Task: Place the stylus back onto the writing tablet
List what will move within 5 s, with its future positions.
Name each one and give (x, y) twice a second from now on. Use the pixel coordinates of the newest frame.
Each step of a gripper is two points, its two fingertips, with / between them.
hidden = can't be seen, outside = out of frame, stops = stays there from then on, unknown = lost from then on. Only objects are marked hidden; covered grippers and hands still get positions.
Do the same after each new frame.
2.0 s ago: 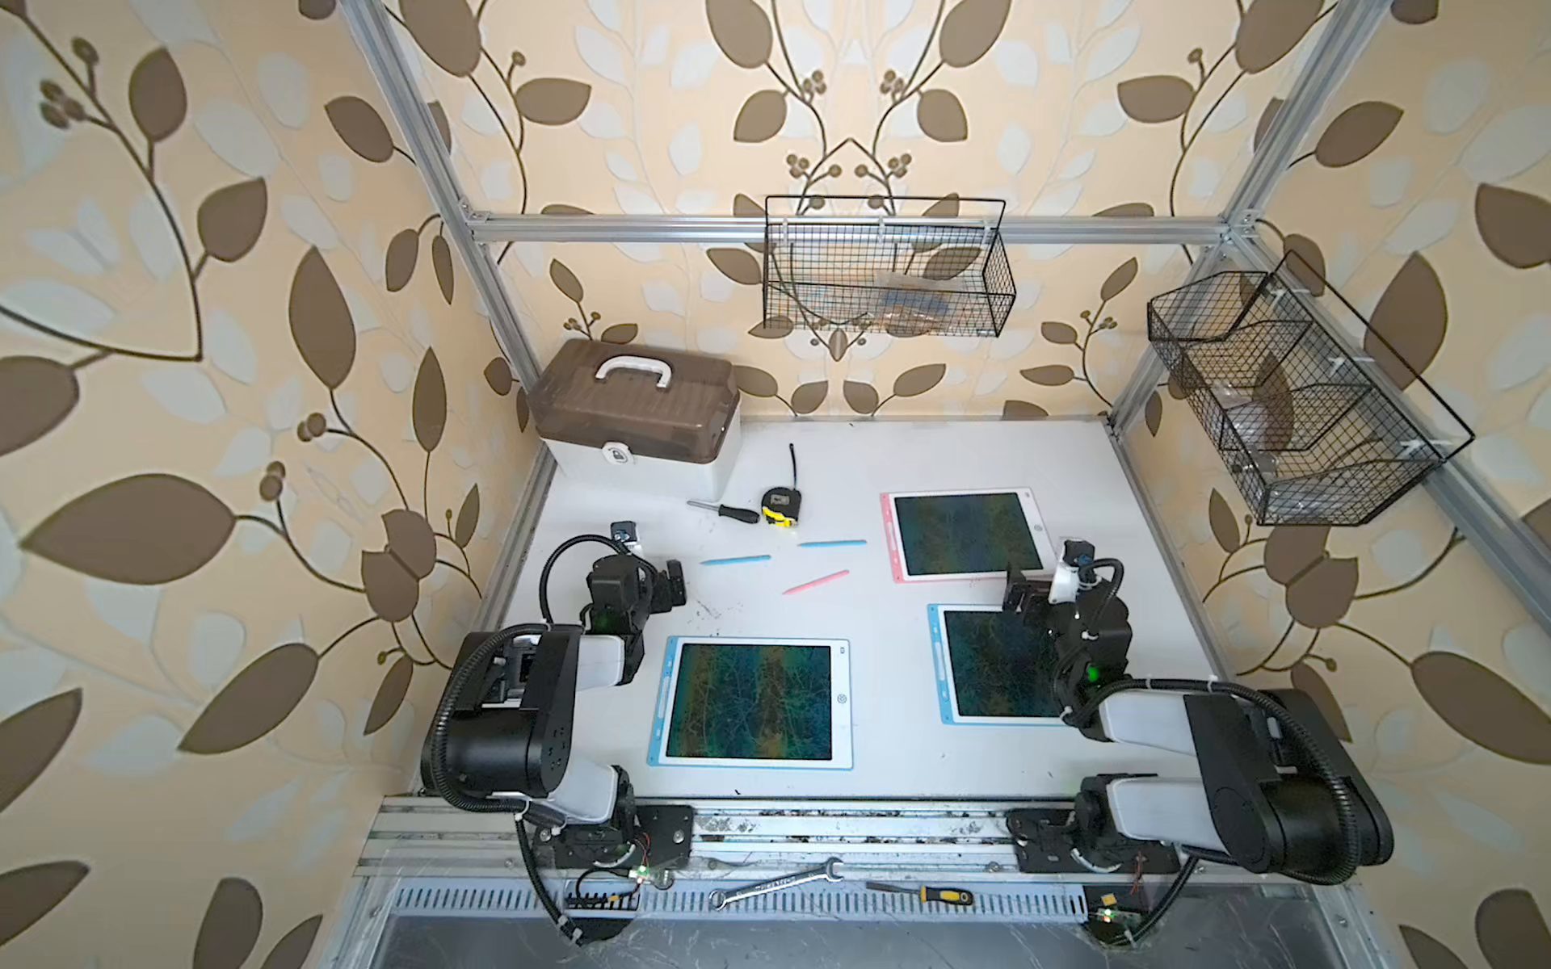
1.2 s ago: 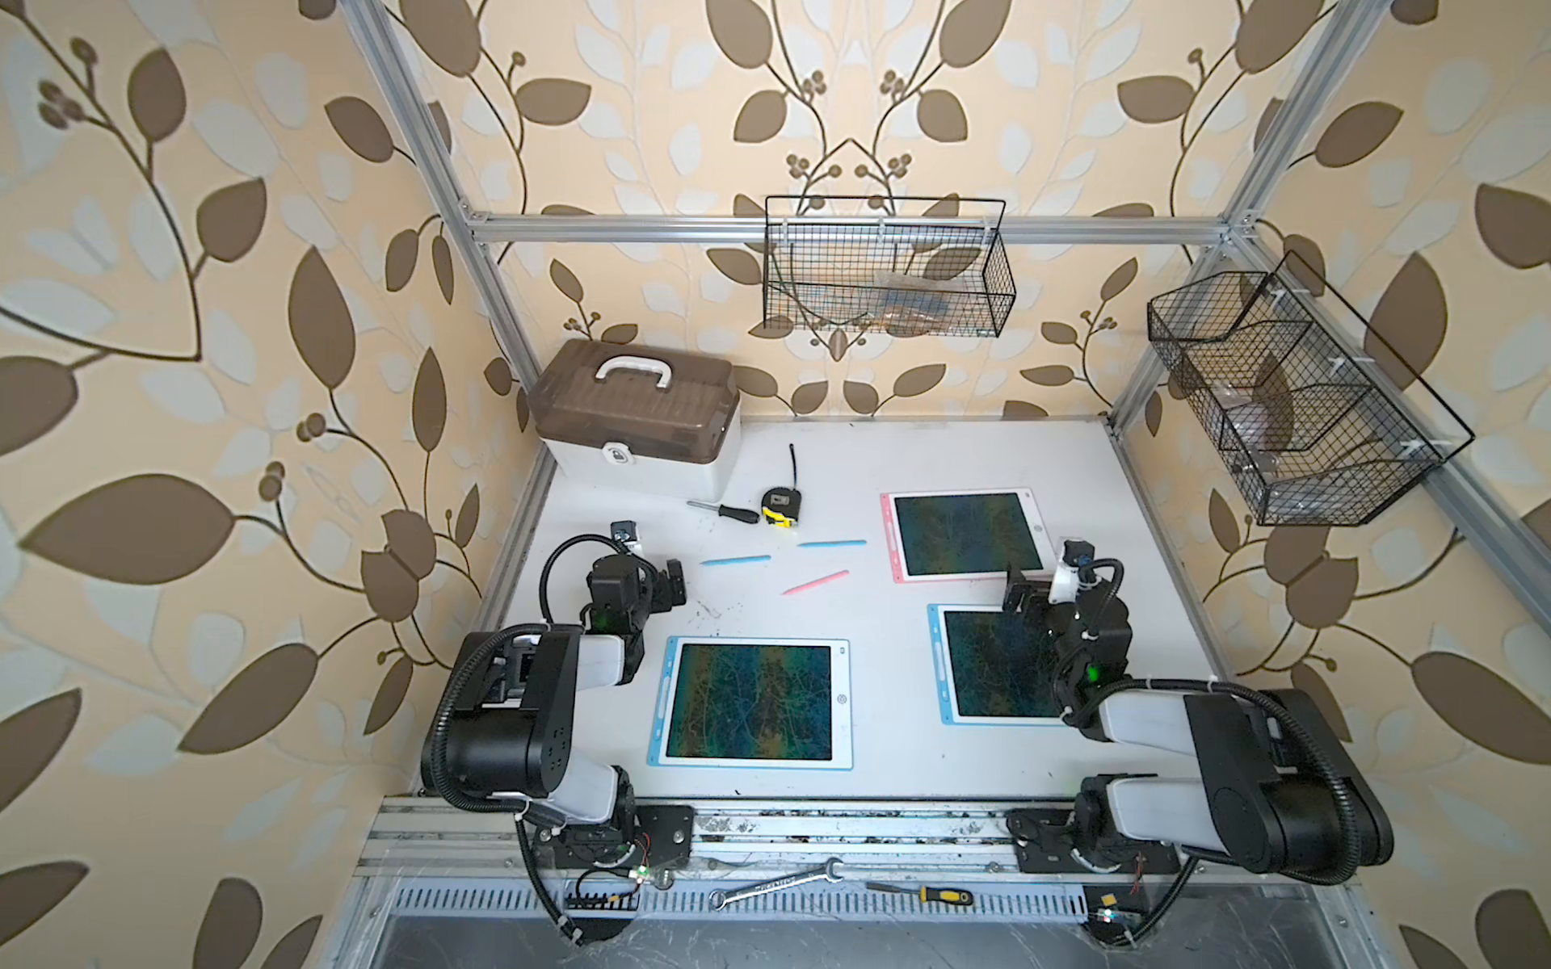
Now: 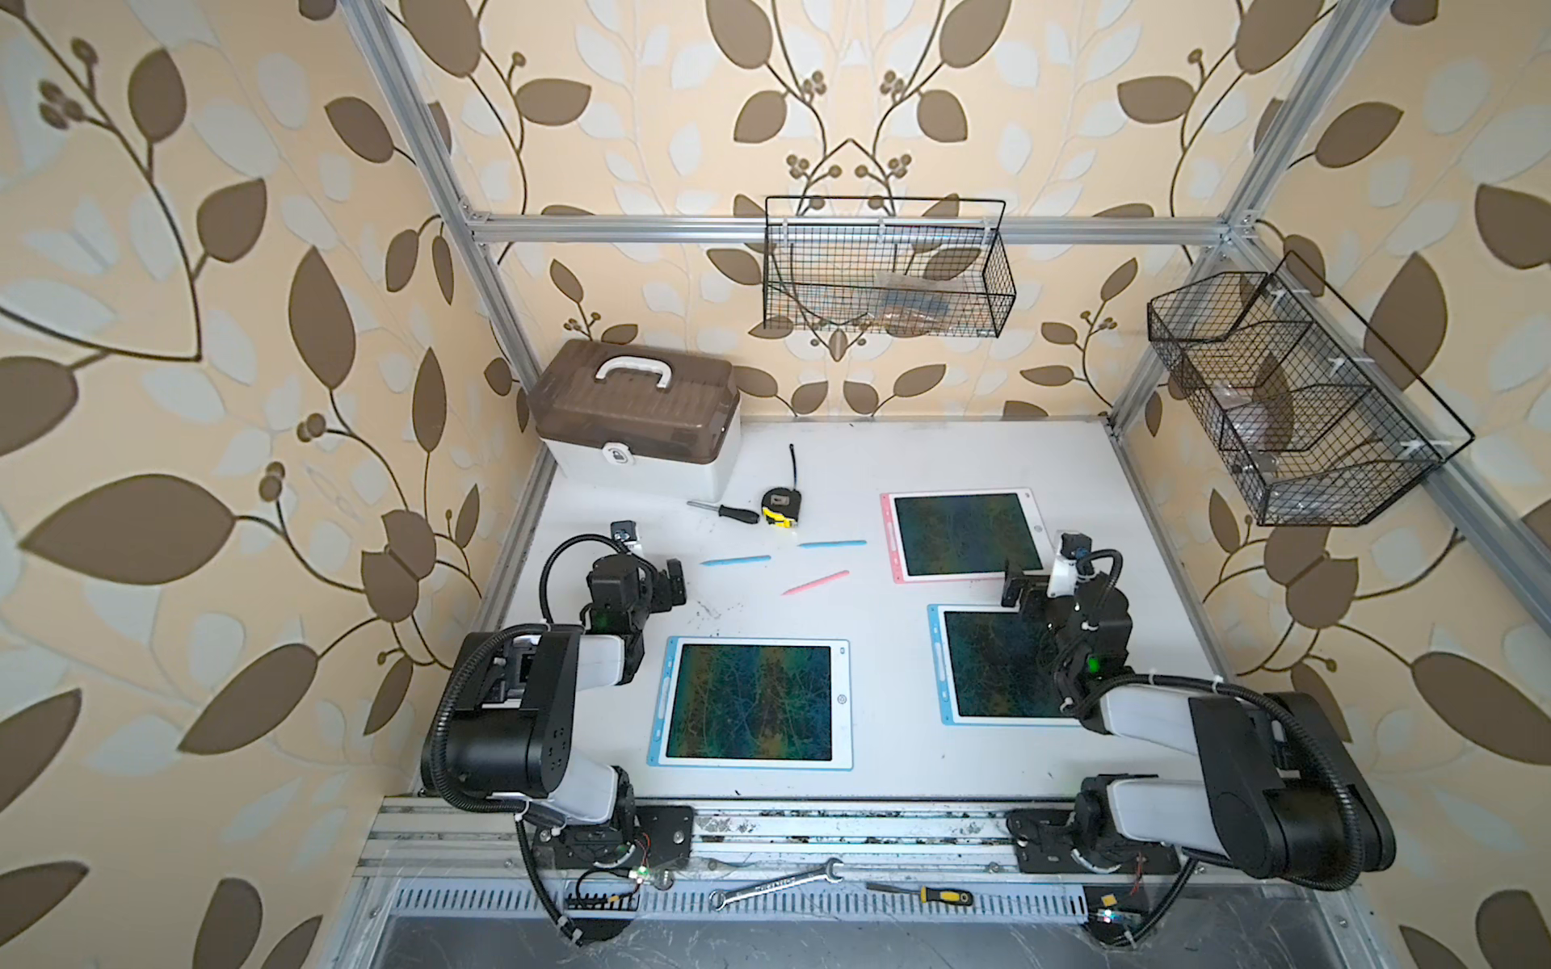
robot's left gripper: (617, 570)/(672, 564) (606, 544)/(663, 532) (635, 587)/(688, 556) (699, 681)/(759, 656) (700, 742)/(762, 716) (717, 764)/(779, 738) (746, 709)/(806, 682) (774, 594)/(830, 578) (779, 566)/(831, 565) (778, 588)/(827, 591) (781, 589)/(824, 593)
robot's right gripper: (1008, 558)/(1069, 559) (1007, 549)/(1071, 548) (984, 533)/(1046, 546) (845, 576)/(898, 567) (784, 624)/(831, 606) (793, 634)/(839, 616) (846, 580)/(896, 571) (895, 592)/(947, 590) (895, 586)/(947, 580) (896, 587)/(948, 573) (913, 587)/(964, 579)

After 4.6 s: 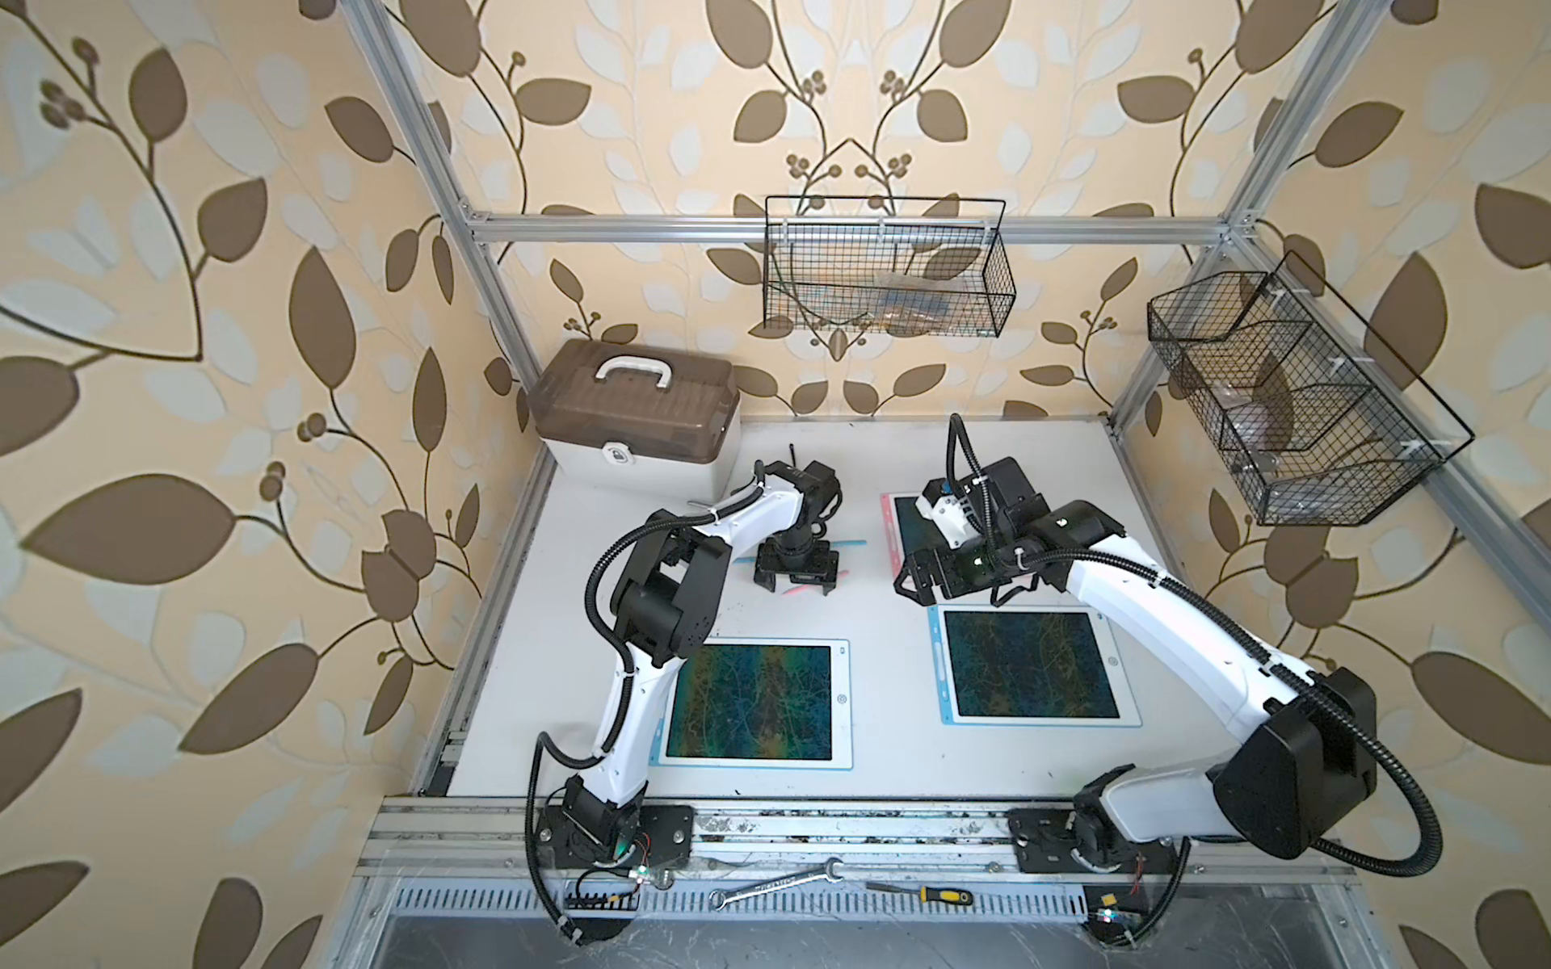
robot's left gripper: (778, 589)/(826, 593) (785, 587)/(826, 592) (794, 583)/(821, 589) (805, 588)/(819, 592) (803, 586)/(833, 590) (803, 618)/(844, 622) (835, 678)/(877, 683) (813, 686)/(857, 688) (688, 663)/(745, 637) (644, 668)/(698, 631) (651, 672)/(700, 632)
robot's right gripper: (897, 586)/(948, 572) (912, 586)/(962, 578) (914, 584)/(962, 579) (918, 585)/(965, 581) (924, 584)/(972, 581) (926, 584)/(974, 581) (935, 595)/(983, 595) (936, 597)/(985, 598) (881, 648)/(925, 635) (849, 661)/(891, 648) (834, 654)/(876, 644)

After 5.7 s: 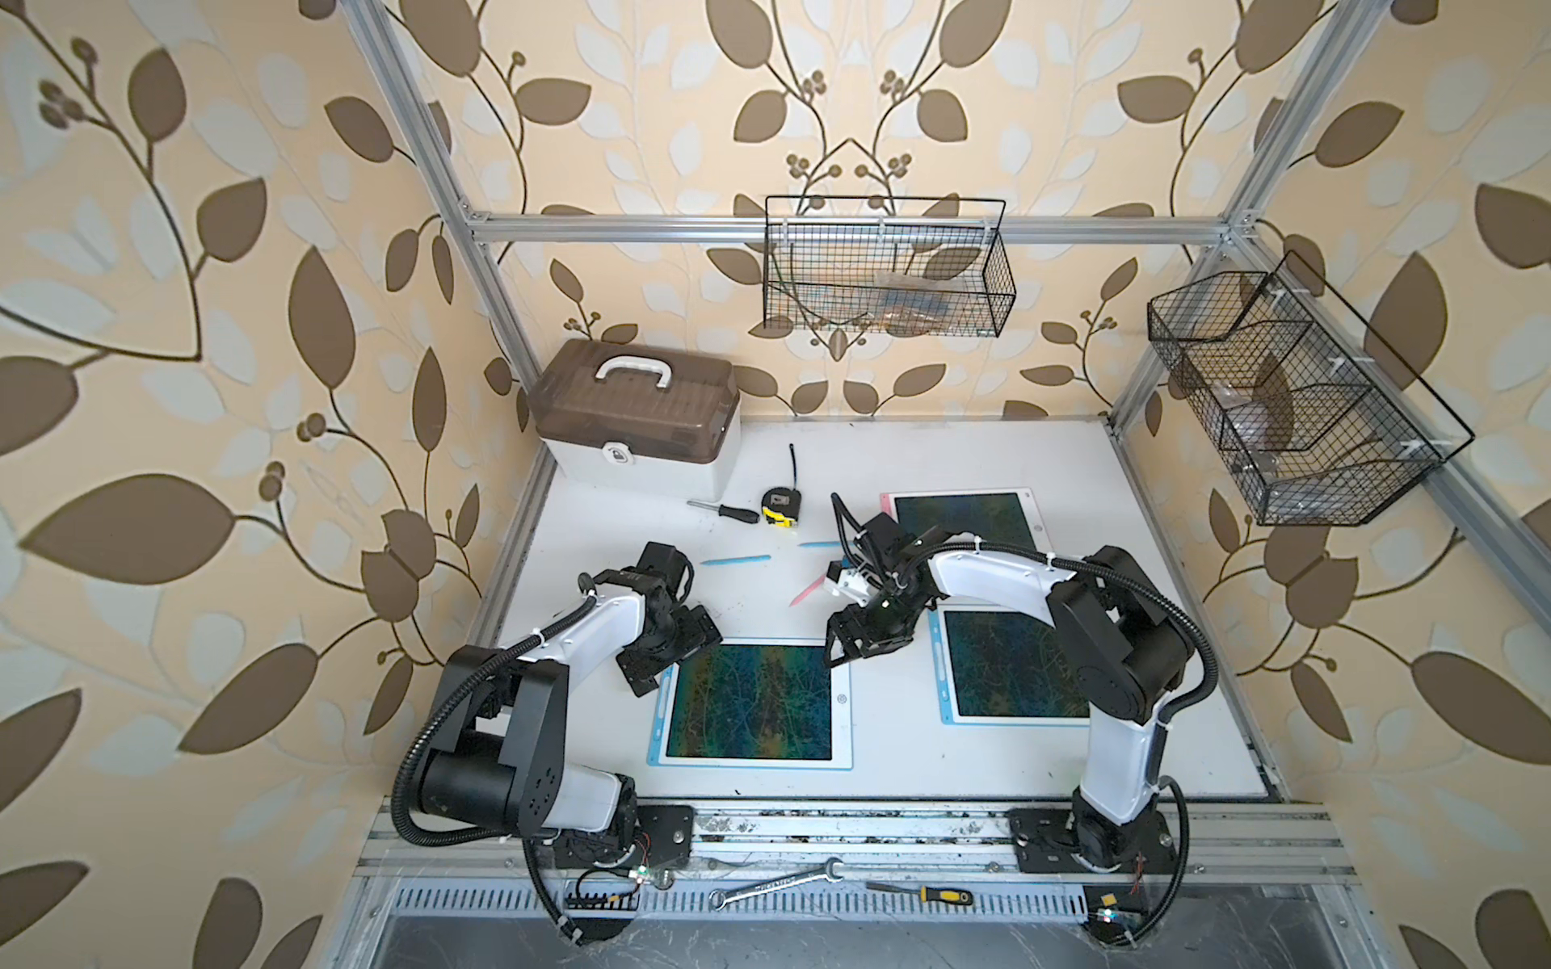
blue-edged writing tablet: (751, 703) (769, 696) (797, 683) (812, 673) stops
robot's left gripper: (658, 682)/(709, 647) (668, 682)/(722, 651) (706, 669)/(761, 644) (719, 658)/(773, 634) (720, 648)/(775, 627) (750, 580)/(803, 569) (787, 559)/(822, 557) (807, 576)/(831, 576) (811, 583)/(822, 584) stops
robot's right gripper: (825, 664)/(861, 655) (828, 656)/(859, 653) (857, 628)/(887, 634) (865, 622)/(897, 626) (867, 612)/(908, 614) (880, 588)/(925, 584) (897, 606)/(942, 600) stops

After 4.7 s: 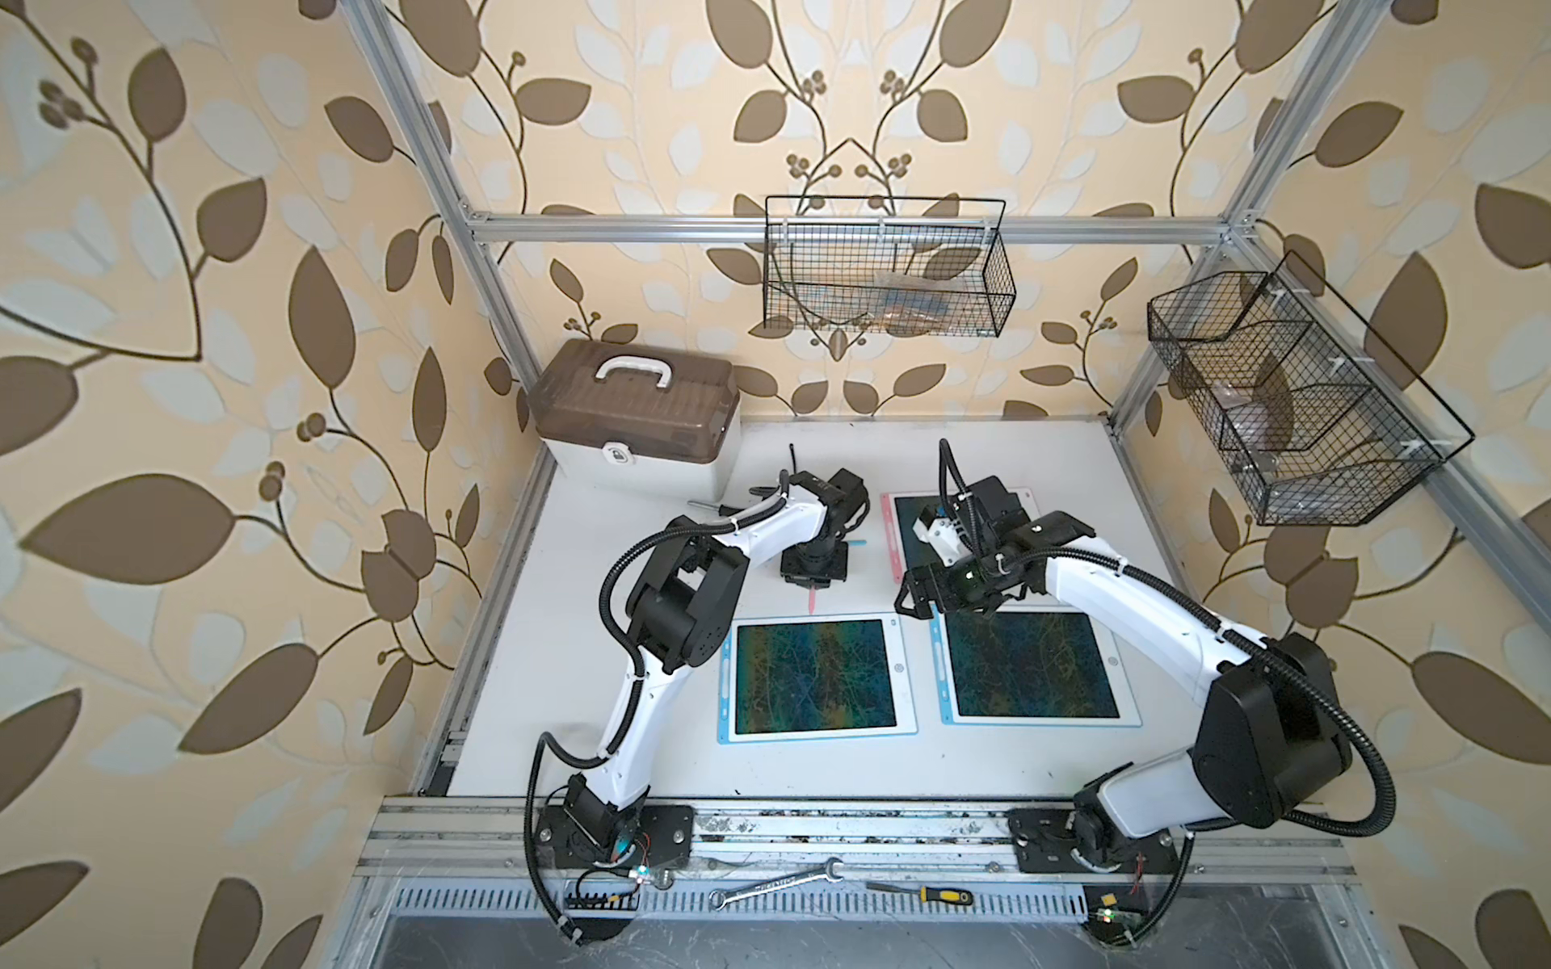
pink stylus: (812, 586) (812, 586) (809, 586) (805, 586) (797, 586) (797, 586) (794, 586) (792, 582) (787, 584) (771, 602) (749, 637)
robot's left gripper: (811, 586)/(816, 586) (812, 585)/(815, 586) (812, 585)/(814, 585) (805, 584)/(808, 584) (797, 586)/(801, 587) (796, 586)/(801, 587) (793, 586)/(798, 587) (792, 582)/(797, 582) (790, 582)/(794, 582) (768, 599)/(773, 599) (742, 625)/(748, 626)

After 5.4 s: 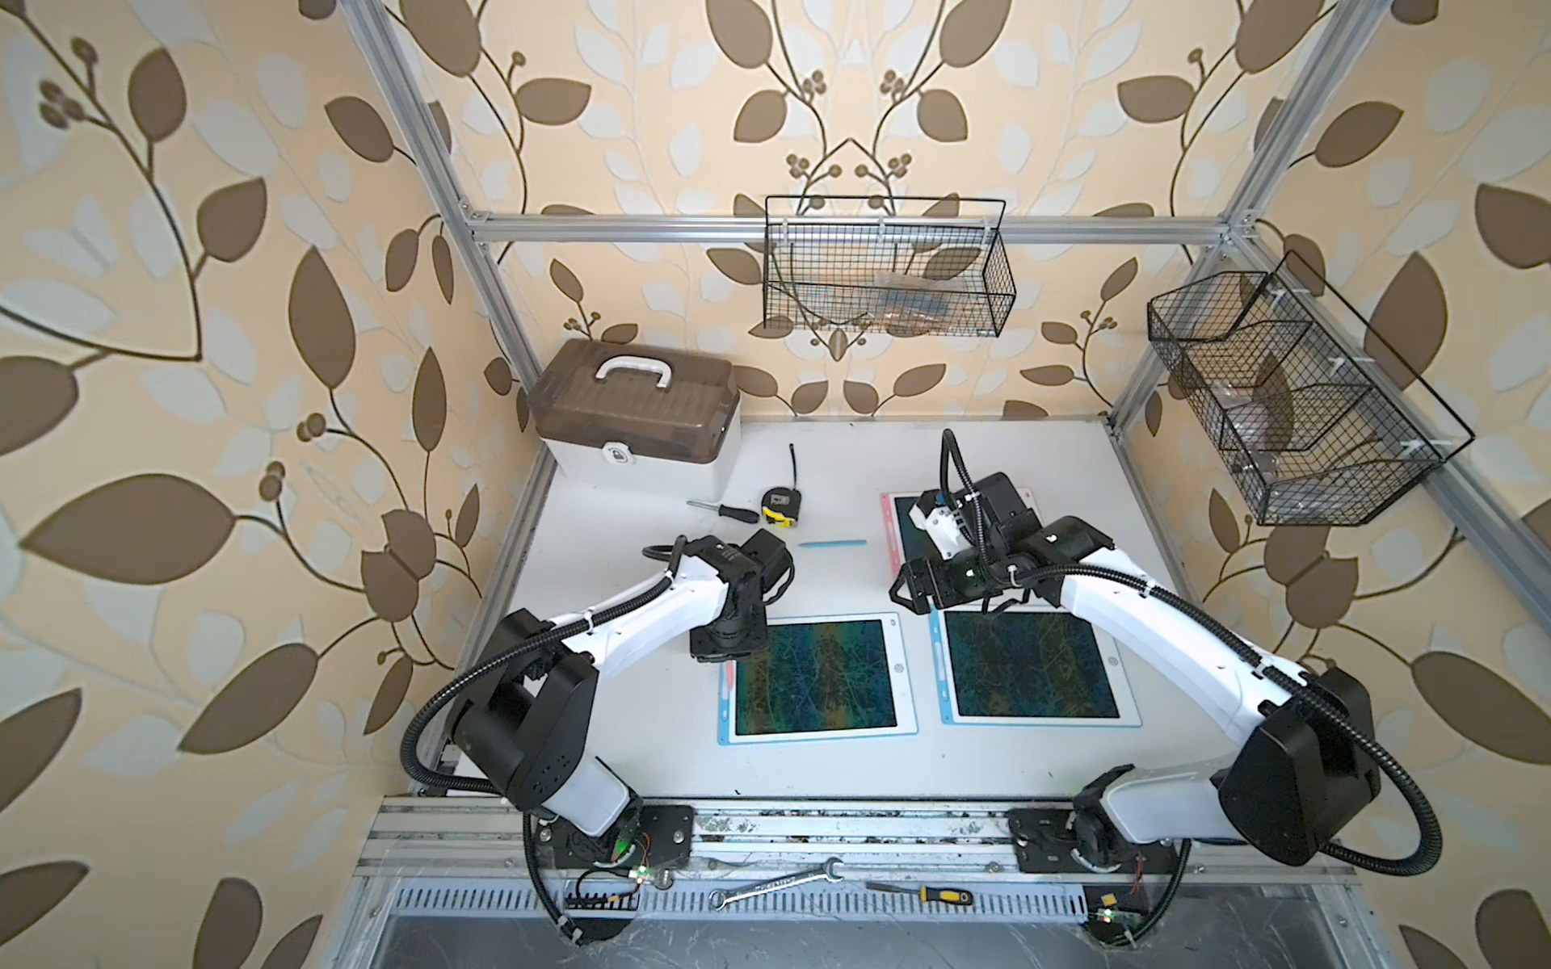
pink stylus: (732, 664) (728, 676) (723, 684) (711, 689) stops
robot's left gripper: (726, 654)/(733, 654) (722, 666)/(729, 665) (717, 675)/(725, 674) (719, 675)/(727, 674) (718, 680)/(727, 679) (691, 674)/(715, 670) (694, 658)/(717, 654) (716, 577)/(751, 578) (708, 555)/(755, 559) (713, 560)/(757, 567) (718, 548)/(758, 556)

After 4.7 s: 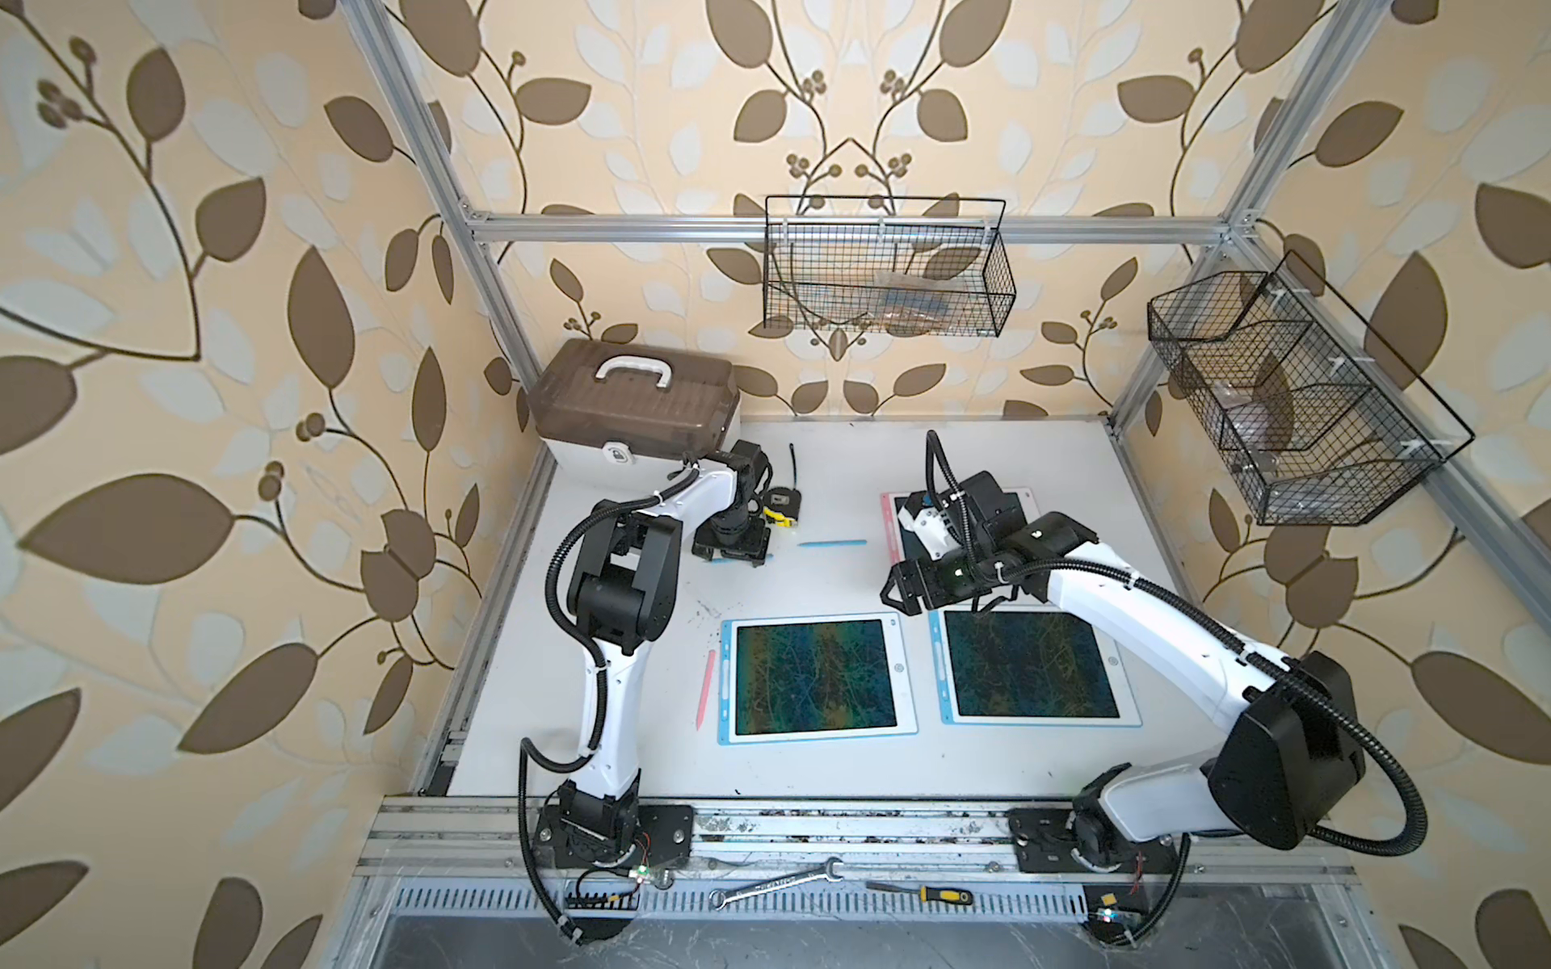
blue stylus: (737, 560) (739, 558) (745, 558) (750, 563) (752, 570) (753, 575) stops
robot's left gripper: (715, 558)/(755, 564) (719, 548)/(758, 556) (724, 553)/(761, 559) (729, 560)/(769, 566) (730, 570)/(772, 575) (733, 576)/(771, 581) (740, 584)/(760, 589) (749, 588)/(758, 590) stops

